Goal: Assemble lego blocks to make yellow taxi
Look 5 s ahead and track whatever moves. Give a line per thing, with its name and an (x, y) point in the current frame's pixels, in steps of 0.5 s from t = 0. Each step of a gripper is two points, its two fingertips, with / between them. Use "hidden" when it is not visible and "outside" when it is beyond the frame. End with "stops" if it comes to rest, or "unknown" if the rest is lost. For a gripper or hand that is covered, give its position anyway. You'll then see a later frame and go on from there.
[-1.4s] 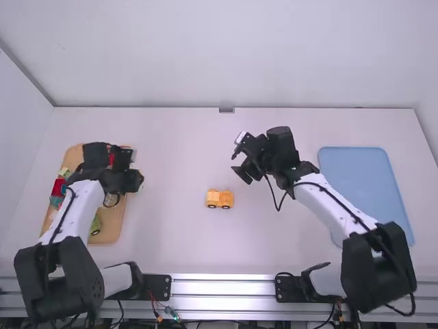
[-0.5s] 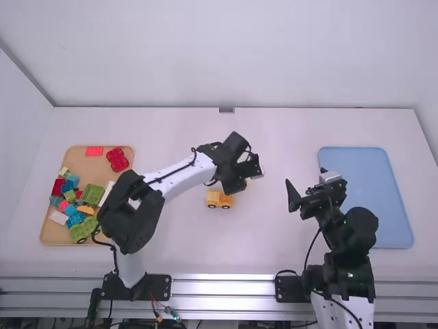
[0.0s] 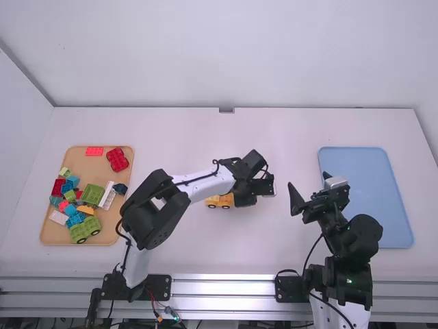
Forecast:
robot's left gripper: (250, 194)/(251, 201) (251, 195)/(251, 203) (251, 186)/(252, 212) (242, 171)/(243, 197) (204, 160)/(210, 188) (192, 162)/(202, 189) stops
robot's right gripper: (289, 183)/(322, 173) (283, 185)/(315, 173) (284, 184)/(317, 172) (288, 178)/(321, 167) (254, 189)/(273, 168) (246, 205)/(255, 182) (248, 210)/(256, 186) (251, 207)/(255, 195) (251, 207)/(254, 197) (249, 204)/(251, 198) (252, 200)/(257, 197)

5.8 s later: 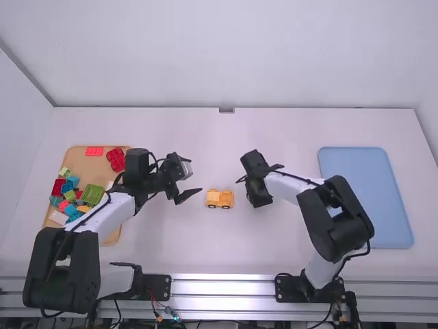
robot's left gripper: (191, 162)/(201, 188) (191, 162)/(201, 188) (191, 162)/(201, 189) (191, 162)/(201, 189) (191, 162)/(201, 189) (191, 163)/(201, 189) (196, 168)/(203, 196) (203, 173)/(208, 200) (208, 178)/(211, 205) stops
robot's right gripper: (253, 191)/(255, 197) (251, 191)/(252, 198) (252, 194)/(252, 201) (250, 186)/(252, 211) (250, 182)/(253, 208) (255, 160)/(277, 178) (262, 166)/(289, 155) (254, 200)/(261, 174) (250, 210)/(252, 186) (250, 207)/(251, 194) (252, 203)/(252, 197)

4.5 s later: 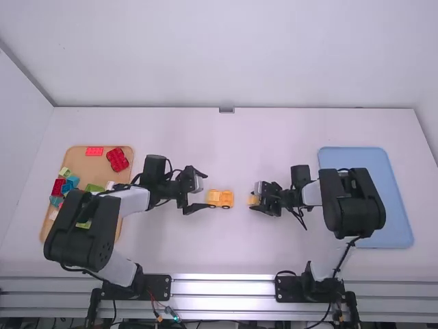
yellow square brick: (254, 200) (250, 197) (244, 195) (229, 197) (229, 197) (229, 197) (229, 197) (229, 197) (226, 200) stops
robot's left gripper: (208, 177)/(211, 205) (208, 177)/(211, 205) (214, 183)/(216, 210) (215, 185)/(217, 211) (223, 189)/(222, 213) (222, 191)/(222, 213) (221, 191)/(221, 211) (221, 195)/(221, 210) (222, 196)/(221, 212) stops
robot's right gripper: (250, 207)/(251, 194) (252, 203)/(252, 197) (241, 198)/(242, 191) (228, 203)/(228, 196) (229, 201)/(229, 194) (229, 201)/(229, 194) (229, 201)/(229, 194) (229, 200)/(229, 193) (226, 205)/(227, 198) stops

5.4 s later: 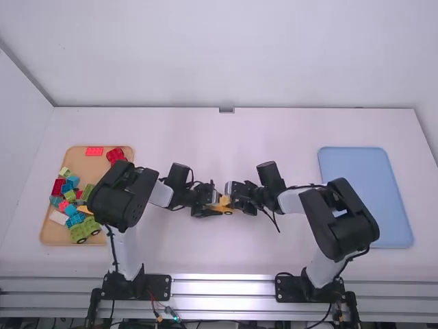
robot's left gripper: (223, 198)/(222, 213) (223, 197)/(222, 213) (223, 197)/(222, 213) (223, 197)/(222, 213) (223, 199)/(222, 215) (223, 199)/(222, 215) (223, 199)/(222, 215) (223, 197)/(222, 212) (221, 193)/(221, 208) (224, 192)/(223, 209) (217, 187)/(218, 212)
robot's right gripper: (227, 204)/(227, 197) (227, 205)/(227, 197) (227, 206)/(228, 196) (227, 204)/(228, 197) (228, 207)/(228, 200) (226, 210)/(226, 194) (223, 202)/(223, 202) (224, 200)/(224, 200) (220, 196)/(220, 196) (232, 190)/(241, 166) (231, 191)/(241, 167)

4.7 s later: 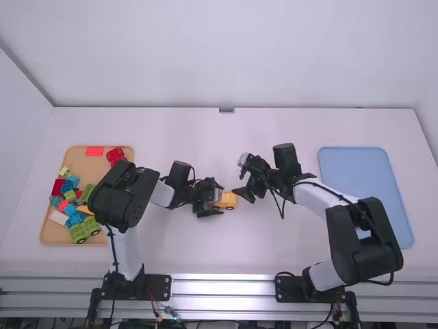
robot's left gripper: (224, 189)/(223, 213) (205, 179)/(210, 203) (113, 178)/(140, 169) (72, 218)/(92, 192) (79, 218)/(90, 205) (81, 214)/(89, 204) (85, 213)/(91, 204) (87, 215)/(93, 207) (88, 216)/(95, 207) (89, 217)/(95, 208) (91, 214)/(95, 209)
robot's right gripper: (233, 190)/(243, 167) (231, 190)/(241, 166) (233, 181)/(245, 158) (233, 178)/(245, 155) stops

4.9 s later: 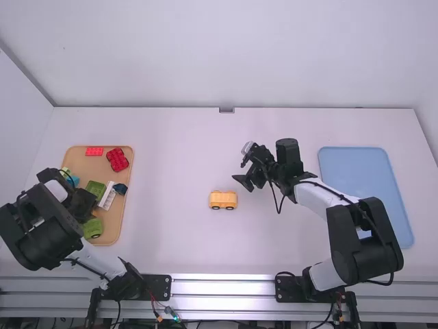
yellow curved brick: hidden hidden hidden hidden (214, 151) (226, 154) (227, 155) (229, 156) (235, 159) (254, 169) hidden
robot's left gripper: (90, 215)/(95, 208) (91, 212)/(94, 208) (95, 190)/(99, 186) (176, 149)/(180, 151) (213, 153)/(218, 156) (225, 156)/(229, 160) (225, 157)/(229, 161) (222, 154)/(232, 163) (208, 155)/(230, 171) (195, 150)/(215, 168) (202, 163)/(206, 191)
robot's right gripper: (233, 176)/(247, 153) (233, 174)/(247, 153) (220, 164)/(237, 147) (217, 158)/(232, 146) (216, 154)/(229, 144) (219, 153)/(232, 147) (219, 153)/(226, 149) (221, 152)/(225, 150) (233, 158)/(238, 156) (249, 170)/(255, 167) (249, 199)/(252, 192)

